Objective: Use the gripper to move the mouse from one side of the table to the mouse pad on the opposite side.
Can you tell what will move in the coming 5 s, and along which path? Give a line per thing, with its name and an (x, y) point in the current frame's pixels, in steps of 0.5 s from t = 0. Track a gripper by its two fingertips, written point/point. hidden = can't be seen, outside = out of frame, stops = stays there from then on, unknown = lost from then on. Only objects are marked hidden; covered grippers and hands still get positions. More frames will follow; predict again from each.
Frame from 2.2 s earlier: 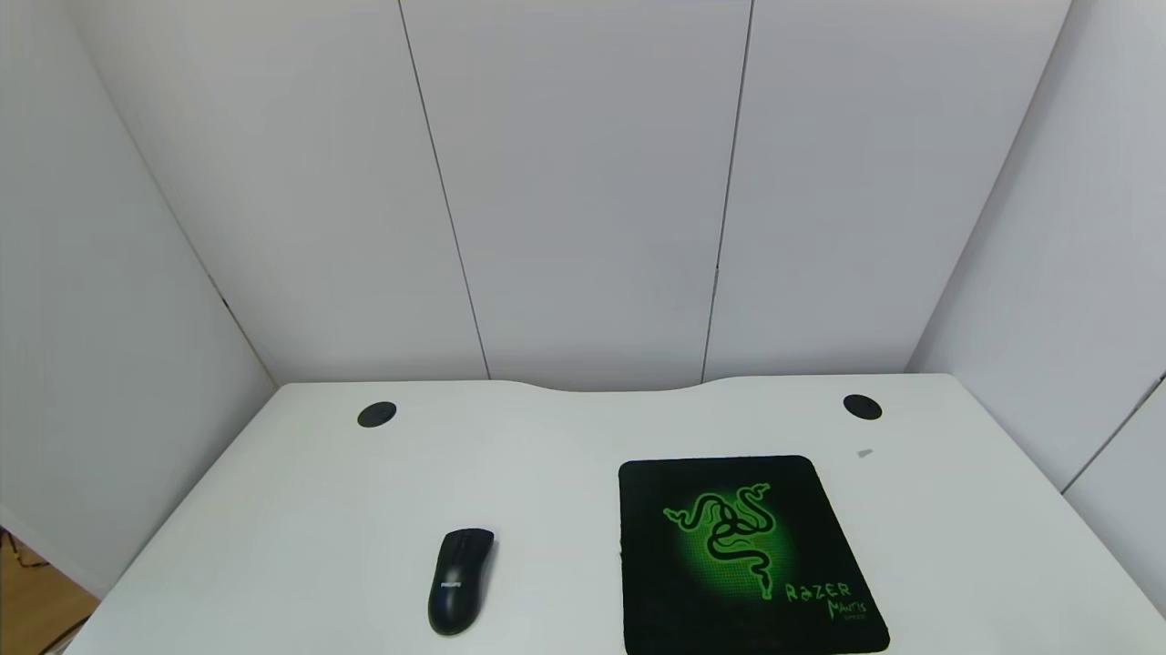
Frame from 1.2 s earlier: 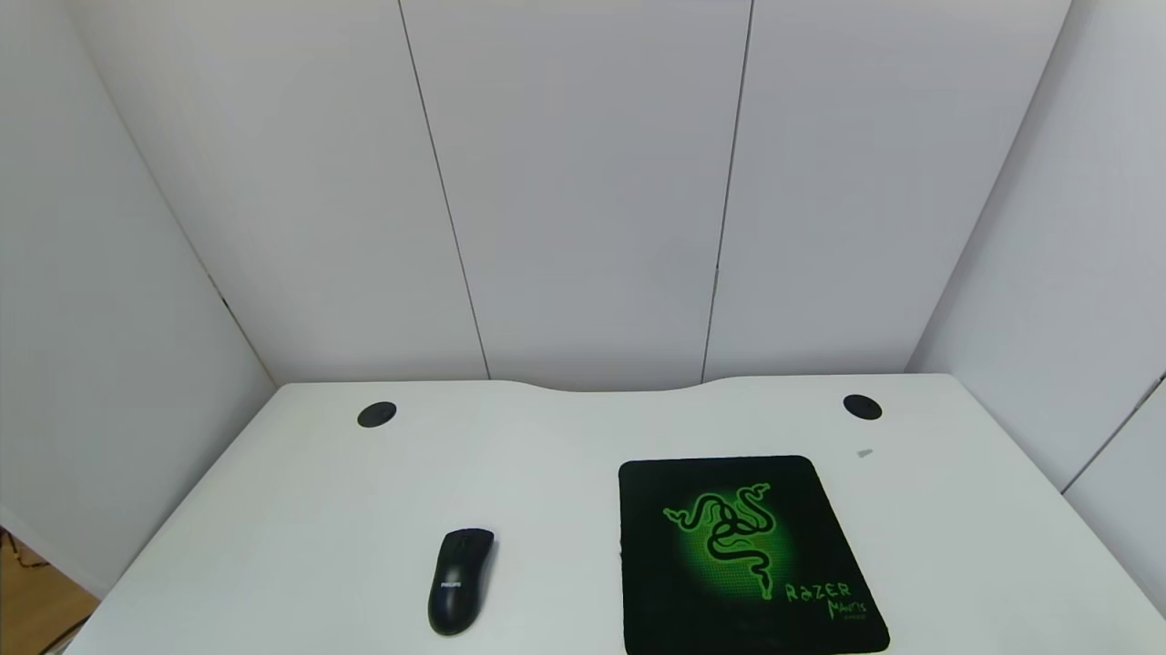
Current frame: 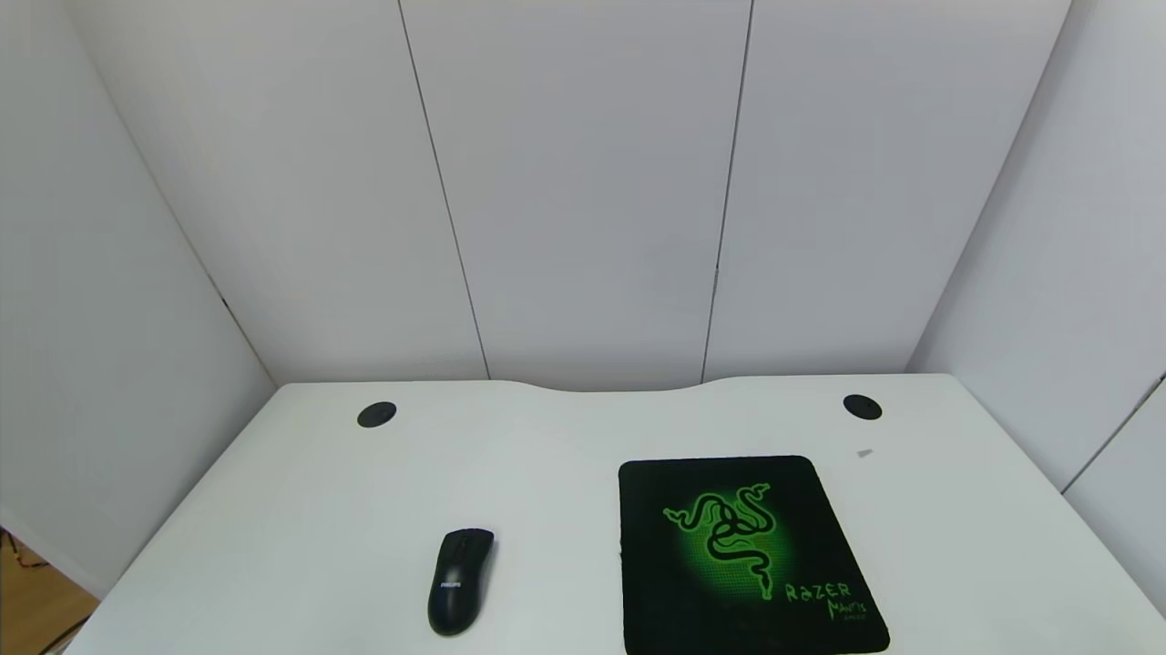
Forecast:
robot's left gripper: outside outside/(112, 619) (60, 562)/(197, 561) (174, 533)/(295, 521) (275, 533)/(384, 519) (338, 549)/(439, 539) (378, 558)/(472, 553) (398, 570)/(487, 564) (402, 580)/(490, 573) (416, 579)/(480, 574) (426, 579)/(470, 575)

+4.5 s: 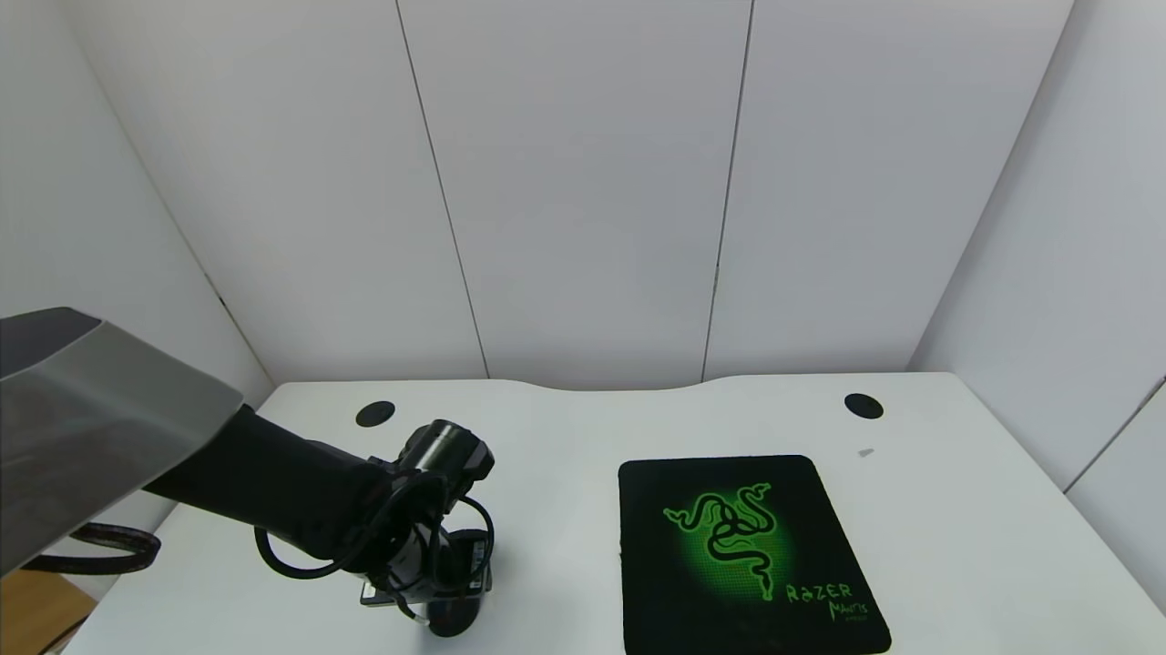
black computer mouse: (461, 580) (457, 579) (455, 576) (454, 559) (492, 542) (545, 545) (590, 547) (634, 551) (672, 557) (692, 570) (703, 581)
robot's left gripper: (418, 579)/(478, 574) (426, 579)/(470, 575) (426, 573)/(470, 568) (419, 554)/(467, 548) (462, 539)/(510, 530) (515, 536)/(565, 529) (559, 534)/(608, 526) (619, 538)/(667, 530) (657, 545)/(702, 535) (676, 566)/(720, 556) (683, 574)/(726, 565)

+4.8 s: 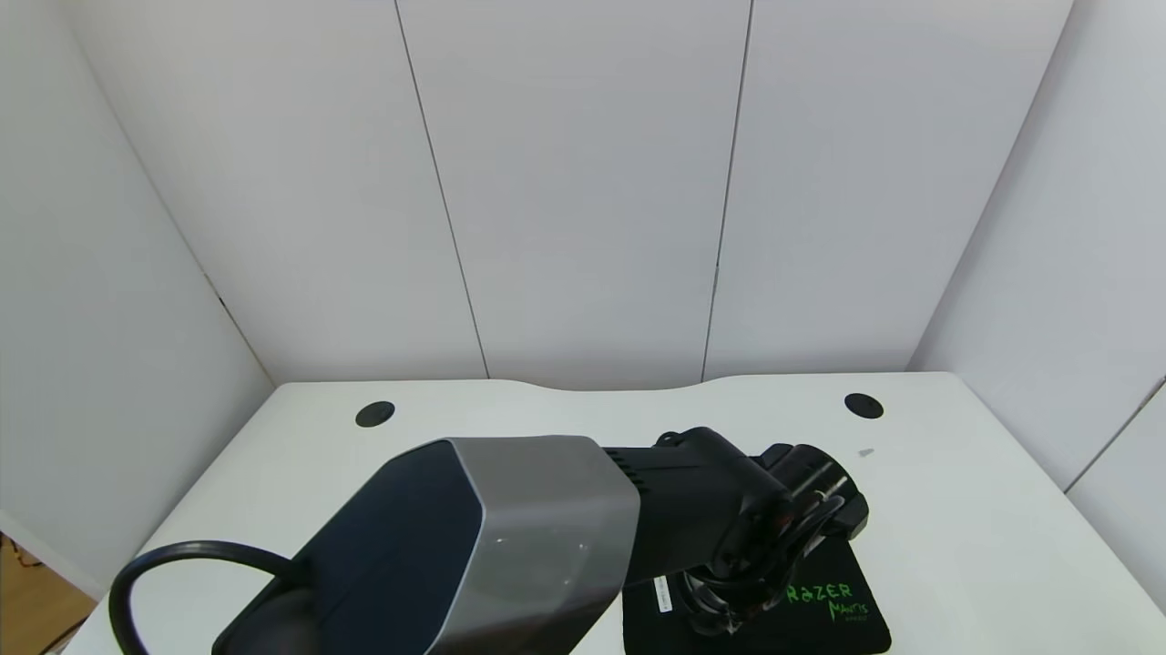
robot's left gripper: (681, 573)/(724, 564) (684, 577)/(725, 567) (682, 578)/(723, 569) (678, 581)/(727, 571) (669, 581)/(740, 567) (665, 577)/(743, 561) (653, 555)/(736, 537) (573, 479)/(653, 455) (483, 443)/(565, 418) (356, 399)/(444, 377) (245, 391)/(345, 371)

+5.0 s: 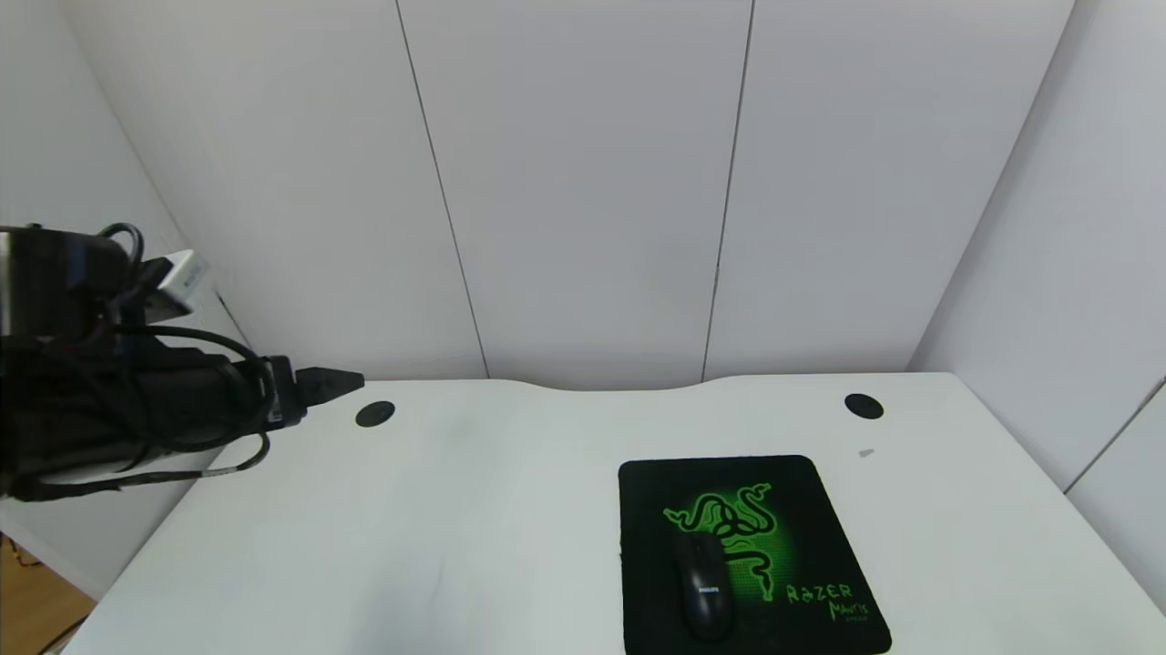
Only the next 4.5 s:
robot's left gripper: (245, 391)/(345, 371) (138, 395)/(258, 387) outside/(113, 444) outside outside outside outside outside outside outside

